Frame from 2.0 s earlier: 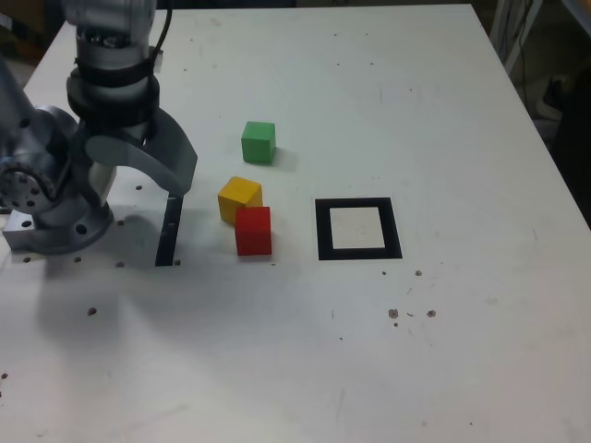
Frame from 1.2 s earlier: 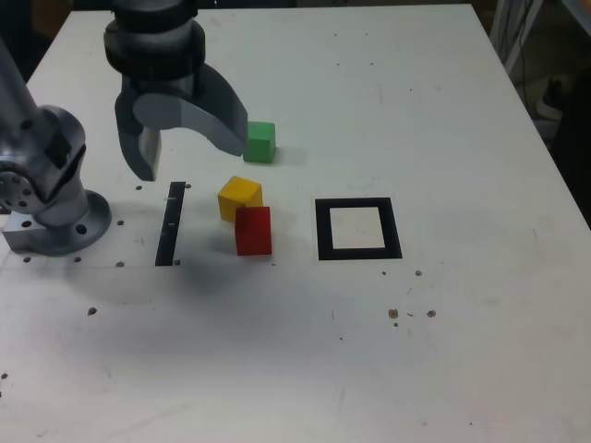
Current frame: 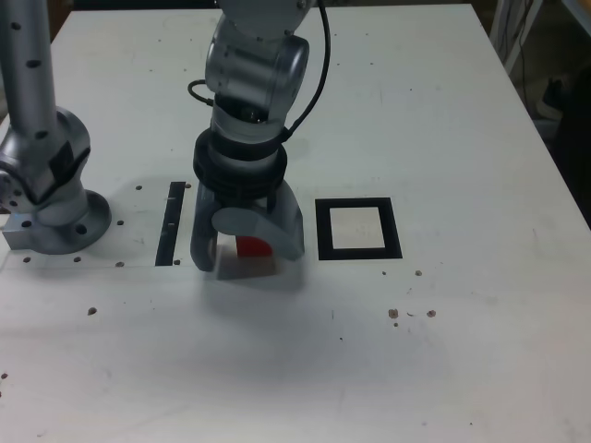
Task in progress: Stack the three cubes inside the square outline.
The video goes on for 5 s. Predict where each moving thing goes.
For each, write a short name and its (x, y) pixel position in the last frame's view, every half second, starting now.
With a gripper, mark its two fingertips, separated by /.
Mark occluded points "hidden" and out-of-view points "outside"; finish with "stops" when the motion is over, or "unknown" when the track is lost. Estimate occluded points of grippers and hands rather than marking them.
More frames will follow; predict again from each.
red cube: (254, 232) (251, 232) (248, 232) (262, 203) (327, 204) (349, 207) (351, 217) (353, 223) stops
gripper: (286, 263)/(216, 255) (272, 253)/(225, 247) (262, 253)/(233, 249) (275, 220)/(248, 217) (338, 234)/(312, 230) (357, 232)/(331, 228) (361, 240)/(332, 236) (401, 252)/(329, 239) (346, 177)/(266, 149) (264, 185)/(193, 155) (269, 213)/(209, 185)

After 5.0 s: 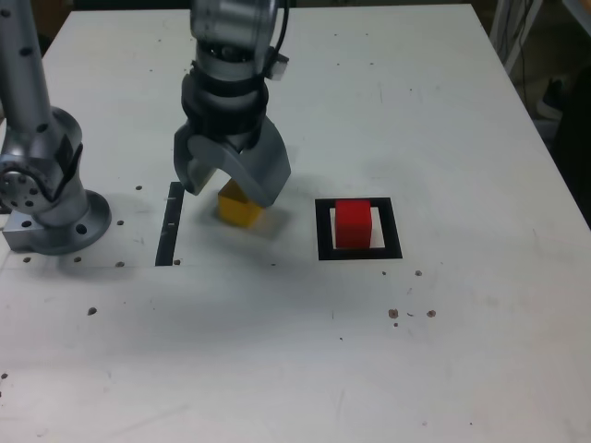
yellow cube: (240, 201) (240, 202) (241, 203) (234, 182) (269, 140) (364, 163) (363, 180) (356, 186) (351, 192) (354, 197) (357, 203)
gripper: (269, 213)/(209, 185) (256, 219)/(221, 202) (245, 214)/(228, 206) (228, 198)/(215, 192) (269, 152)/(255, 147) (366, 168)/(350, 167) (360, 192)/(344, 190) (351, 197)/(336, 195) (347, 202)/(332, 200) (361, 210)/(335, 207) (412, 213)/(332, 201)

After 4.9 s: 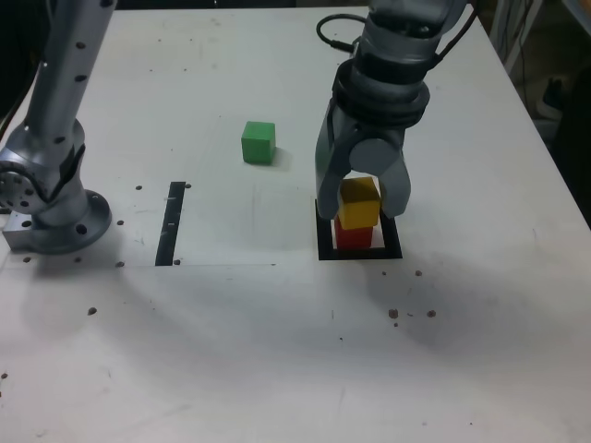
green cube: (259, 142) (259, 142) (259, 142) (259, 142) (259, 142) (259, 142) (253, 143) (269, 122) (291, 95) (322, 136) (356, 160)
gripper: (411, 215)/(333, 204) (392, 179)/(311, 166) (301, 120)/(225, 102) (280, 146)/(213, 120) (288, 169)/(232, 149) (256, 154)/(239, 149) (245, 152)/(239, 150) (245, 136)/(242, 135) (270, 100)/(265, 98) (310, 149)/(307, 149) (340, 173)/(337, 173)

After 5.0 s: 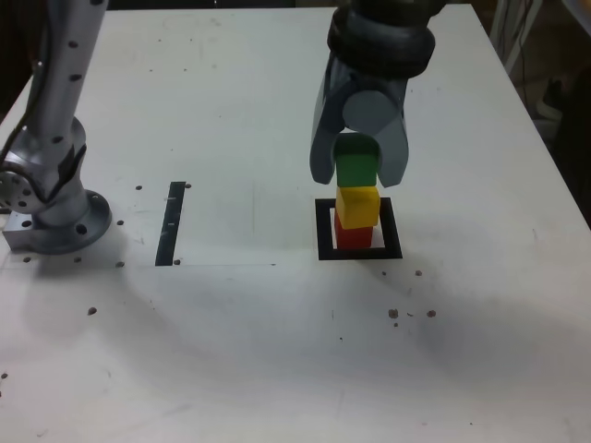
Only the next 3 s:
gripper: (340, 173)/(337, 173) (341, 174)/(338, 174) (343, 183)/(339, 182) (407, 197)/(334, 179) (415, 184)/(330, 167) (346, 131)/(255, 116) (245, 166)/(160, 148)

